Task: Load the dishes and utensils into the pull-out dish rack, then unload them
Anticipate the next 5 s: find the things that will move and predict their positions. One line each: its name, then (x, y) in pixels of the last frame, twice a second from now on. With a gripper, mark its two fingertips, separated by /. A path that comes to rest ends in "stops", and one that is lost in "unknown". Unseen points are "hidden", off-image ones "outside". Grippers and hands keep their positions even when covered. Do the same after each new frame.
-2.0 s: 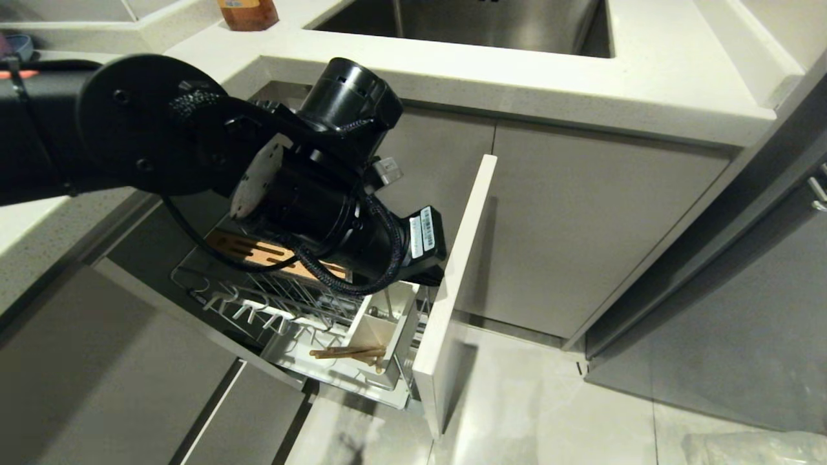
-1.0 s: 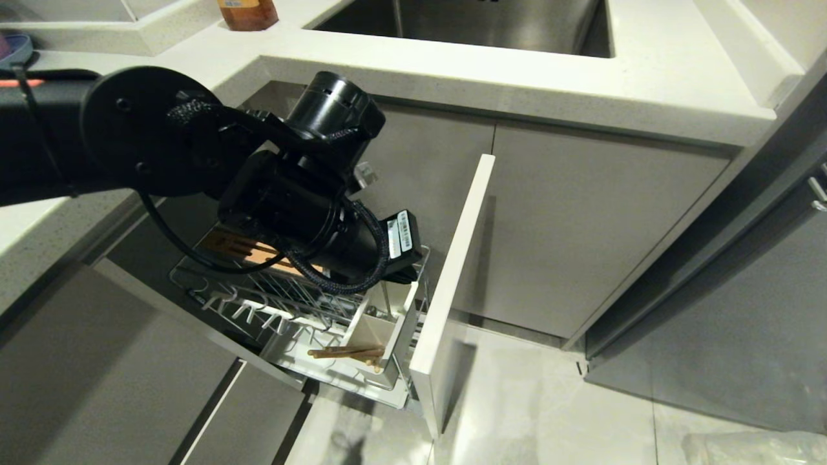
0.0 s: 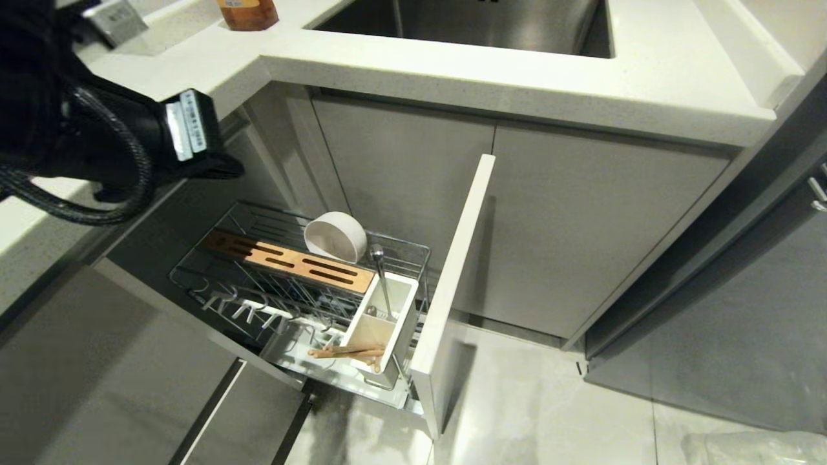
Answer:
robot's left gripper: (232, 167)/(234, 167) (39, 121)/(41, 120) outside outside outside outside outside outside outside outside outside

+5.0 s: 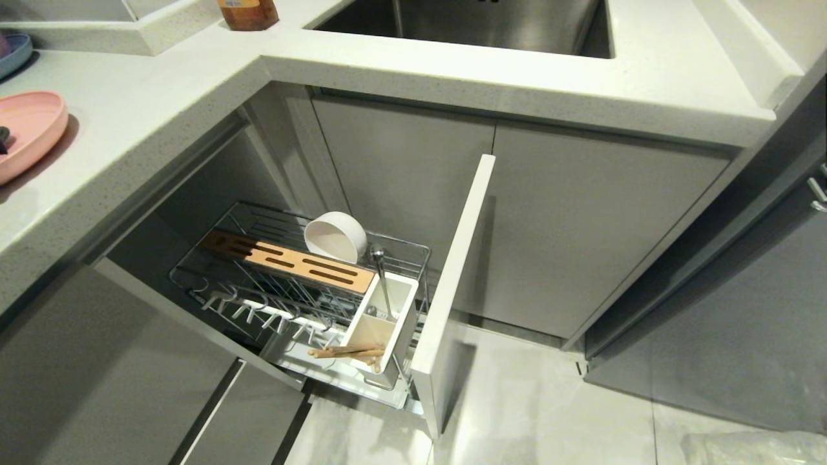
metal spoon: (1, 138) (1, 138) (1, 138) hidden (39, 119) (131, 154) (205, 231) (270, 268) (322, 280) (344, 294) (356, 309)
robot's left gripper: outside outside outside outside (21, 116)/(22, 115) (139, 141)/(140, 140) (217, 219)/(218, 218) (281, 267)/(283, 267) (320, 274)/(322, 274) (344, 292)/(346, 292) (358, 301)/(359, 301)

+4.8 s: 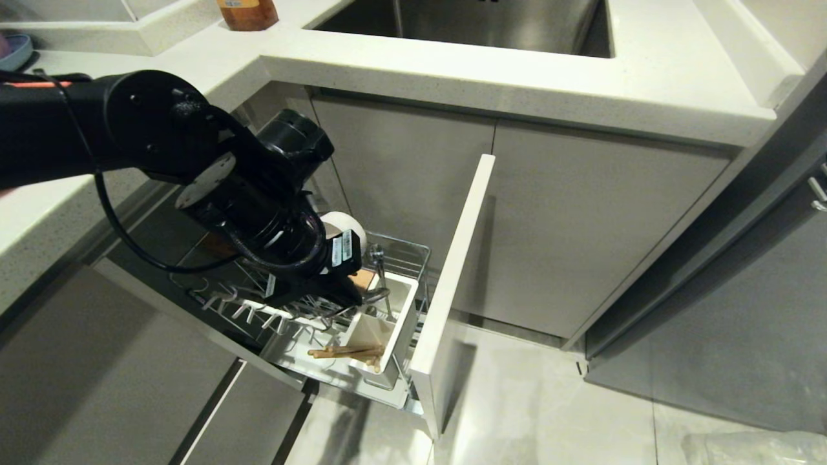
metal spoon: (351, 306) (362, 311) (370, 312) (373, 313) (375, 311) stops
robot's left gripper: (352, 300)/(354, 299) (365, 306)/(366, 305) (373, 308)/(375, 307) (380, 307)/(381, 307) (383, 306)/(384, 306) (380, 305)/(381, 304) (372, 309)/(388, 301) (355, 306)/(397, 284) (336, 283)/(384, 256) (330, 234)/(332, 233) (251, 176)/(252, 175)

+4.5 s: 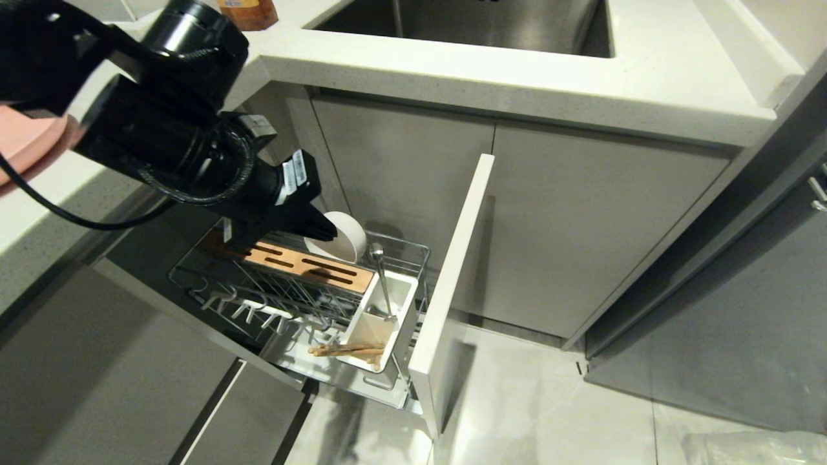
robot's left gripper: (328, 231)/(329, 230) (243, 172)/(245, 171) (106, 99)/(107, 97) (8, 60)/(9, 59) (3, 80)/(5, 79) outside/(49, 77) outside/(75, 88) outside/(85, 93) (17, 124)/(68, 102) (39, 111)/(41, 110) (9, 86)/(12, 85)

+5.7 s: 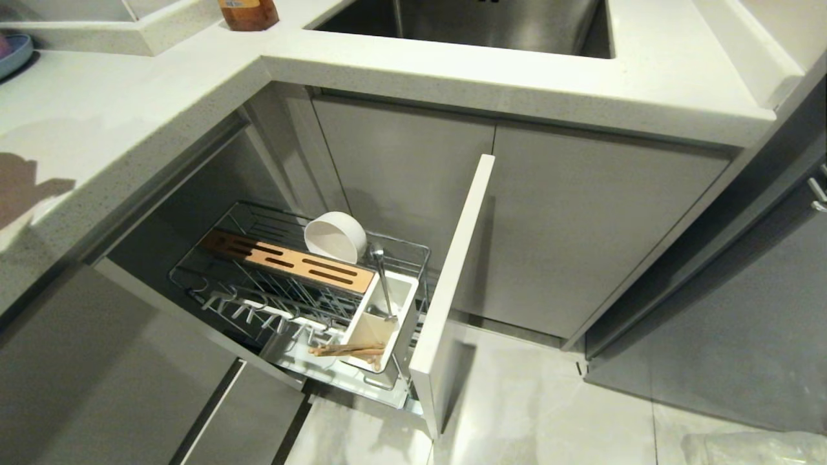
pink plate: hidden hidden hidden (90, 115) (184, 143) (260, 170) (271, 194) (281, 218) (288, 236) (289, 244) (287, 252)
robot's left gripper: outside outside outside outside outside (234, 66)/(235, 64) (240, 108)/(241, 105) (254, 145)/(254, 143) (256, 162)/(256, 160) (252, 175)/(253, 173) (253, 181)/(254, 179)

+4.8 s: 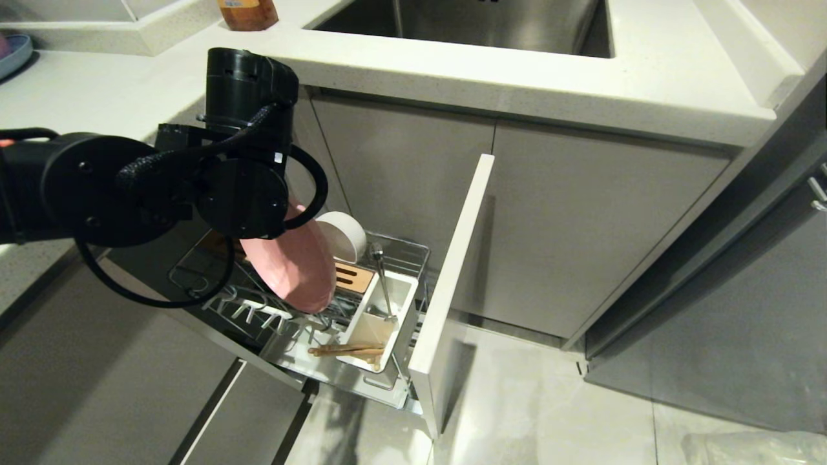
pink plate: (287, 249) (288, 255) (292, 254) (296, 252) (300, 251) (298, 256) (297, 260) (298, 263) (298, 265) (298, 268) (299, 272)
robot's left gripper: (252, 179)/(253, 177) (255, 186)/(255, 184) (256, 192)/(256, 190) (256, 177)/(256, 175) (263, 187)/(263, 185) (260, 200)/(260, 198) (262, 207)/(262, 205) (266, 213)/(266, 211) (268, 220)/(268, 218) (261, 222)/(261, 221) (261, 225)/(262, 223)

